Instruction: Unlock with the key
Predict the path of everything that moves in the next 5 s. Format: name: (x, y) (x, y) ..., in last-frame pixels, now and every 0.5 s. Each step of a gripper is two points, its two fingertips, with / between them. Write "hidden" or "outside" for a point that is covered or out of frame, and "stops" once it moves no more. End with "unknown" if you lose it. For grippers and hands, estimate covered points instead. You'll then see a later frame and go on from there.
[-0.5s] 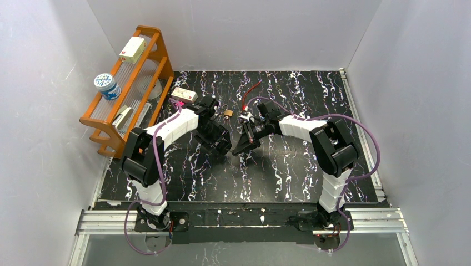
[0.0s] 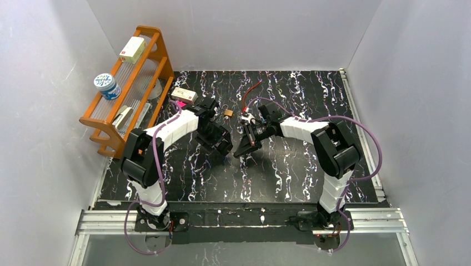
black padlock: (222, 146) (223, 145) (223, 143) (224, 142) (224, 131) (224, 121) (225, 109) (235, 107) (242, 110) (242, 119) (238, 124)
small black-headed key: (235, 156) (234, 153) (232, 150) (231, 147) (232, 136) (233, 125) (231, 120) hidden hidden (237, 139) (234, 137)
robot's left gripper: (224, 153)/(231, 144) (224, 153)/(231, 144) (225, 151)/(231, 142) (228, 149)/(233, 139) (227, 145)/(232, 134) (227, 124)/(230, 113) (220, 111)/(226, 103) (237, 111)/(244, 115) (240, 113)/(245, 121) (246, 124)/(247, 132) (246, 125)/(248, 130)
robot's right gripper: (236, 154)/(236, 154) (236, 154)/(236, 154) (234, 151)/(234, 151) (233, 146)/(233, 146) (231, 142)/(231, 142) (231, 124)/(231, 124) (248, 105)/(253, 116) (250, 96)/(259, 98) (248, 102)/(256, 104) (251, 114)/(252, 113) (251, 117)/(256, 114)

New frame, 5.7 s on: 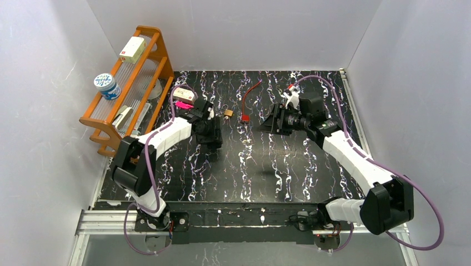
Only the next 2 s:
robot's left gripper: (213, 144)/(223, 142) (214, 149)/(224, 147) (205, 144)/(224, 141) (182, 108)/(204, 102) (123, 102)/(147, 96)
robot's right gripper: (258, 128)/(267, 131) (259, 127)/(271, 130) (262, 129)/(276, 134) (292, 107)/(315, 113) (357, 98)/(384, 105)

